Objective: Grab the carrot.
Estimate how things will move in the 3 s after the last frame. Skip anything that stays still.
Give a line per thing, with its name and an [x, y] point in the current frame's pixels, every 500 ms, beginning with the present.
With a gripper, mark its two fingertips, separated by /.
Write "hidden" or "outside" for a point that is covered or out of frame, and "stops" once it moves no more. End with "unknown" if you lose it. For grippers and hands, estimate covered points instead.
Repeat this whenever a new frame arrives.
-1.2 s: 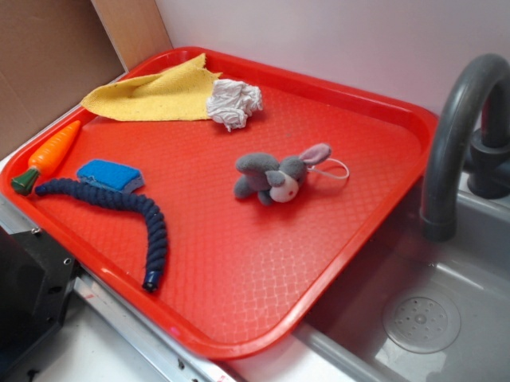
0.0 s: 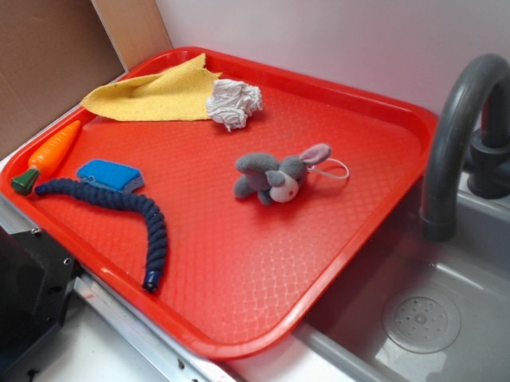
orange toy carrot: [47, 158] [47, 158] [47, 158] [46, 155] [45, 150] [44, 146] [44, 143]
robot's right gripper: outside outside outside/[32, 125] [24, 149]/[68, 148] [43, 164]/[84, 164] [49, 158]/[78, 159] [38, 114]/[67, 116]

